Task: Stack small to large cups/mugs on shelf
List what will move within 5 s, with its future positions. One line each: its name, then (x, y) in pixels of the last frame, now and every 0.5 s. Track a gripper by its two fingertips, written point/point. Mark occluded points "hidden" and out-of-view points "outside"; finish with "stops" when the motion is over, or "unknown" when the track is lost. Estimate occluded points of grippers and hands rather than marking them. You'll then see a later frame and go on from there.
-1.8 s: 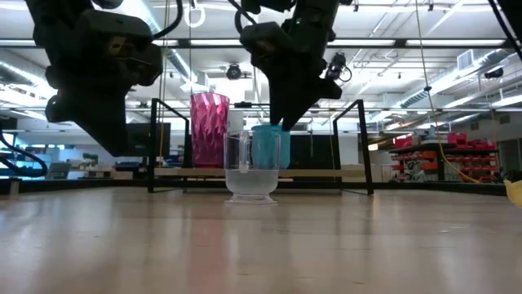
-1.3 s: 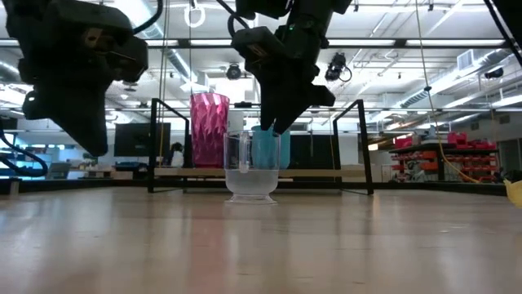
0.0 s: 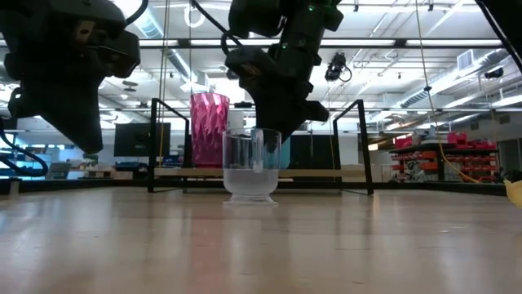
clear footed mug: (252, 166) (274, 142) (296, 119) (315, 104) (318, 124) (318, 143) (318, 146) (318, 147) stops
robot's right gripper: (263, 147)/(273, 152) (270, 151)/(271, 151) (293, 106)/(294, 106) (319, 91)/(319, 91) (322, 111)/(322, 111) (322, 134)/(322, 134) (323, 137)/(323, 137) (323, 137)/(324, 137) (322, 136)/(324, 137) (322, 136)/(325, 137) (316, 122)/(320, 123)

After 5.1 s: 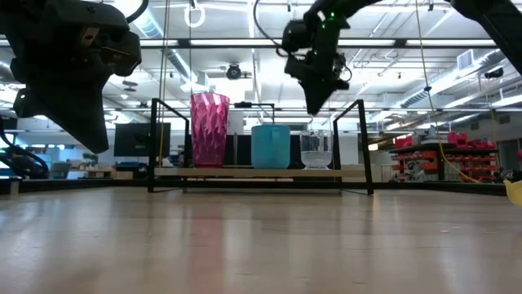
robot's left gripper: (100, 151)/(101, 150) (98, 150)/(99, 149) (94, 144)/(95, 142) (91, 138)/(92, 137) (92, 139)/(92, 138) (93, 139)/(94, 138) (97, 138)/(98, 137) (115, 133)/(116, 132) (119, 132)/(121, 130) (147, 67)/(148, 65) outside
robot's right gripper: (311, 115)/(315, 116) (248, 40)/(251, 44) (197, 8)/(199, 14) (180, 68)/(183, 72) (180, 67)/(183, 70) (172, 59)/(175, 63) (196, 6)/(199, 11) outside outside outside outside

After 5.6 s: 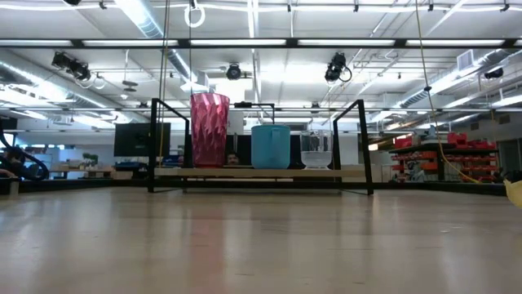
robot's left gripper: outside outside outside outside outside (75, 26)/(70, 22) (87, 40)/(84, 39) (92, 46)/(89, 44) (89, 39)/(85, 36) stops
robot's right gripper: outside outside outside outside outside (443, 3)/(434, 13) (420, 60)/(415, 65) (407, 72)/(404, 76) stops

